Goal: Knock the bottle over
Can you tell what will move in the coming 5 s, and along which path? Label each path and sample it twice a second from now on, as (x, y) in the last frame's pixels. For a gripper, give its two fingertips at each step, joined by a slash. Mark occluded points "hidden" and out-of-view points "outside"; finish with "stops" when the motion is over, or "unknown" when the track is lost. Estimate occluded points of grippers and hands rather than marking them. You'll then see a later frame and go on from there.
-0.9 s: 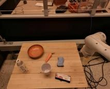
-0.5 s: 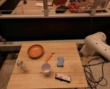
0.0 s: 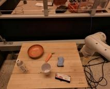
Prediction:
robot's right gripper: (85, 64)/(82, 52) (85, 64)/(82, 52) (81, 63)/(77, 50) (70, 61)/(64, 49) (57, 58)/(50, 48) (46, 54)/(37, 46) (41, 53)/(33, 45) (39, 53)/(30, 46) (40, 55)/(31, 48) (41, 56)/(33, 49) (37, 56)/(28, 50)

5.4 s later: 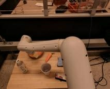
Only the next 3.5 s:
clear plastic bottle with white cap: (22, 66) (22, 66) (22, 66) (22, 66) (22, 66) (22, 66) (22, 66) (20, 67)
robot's right gripper: (37, 57)/(30, 51) (33, 57)/(31, 55) (31, 59)/(30, 59) (34, 62)/(34, 61) (30, 61)/(29, 61) (29, 62)/(29, 62) (31, 63)/(30, 63) (27, 65)/(26, 64)

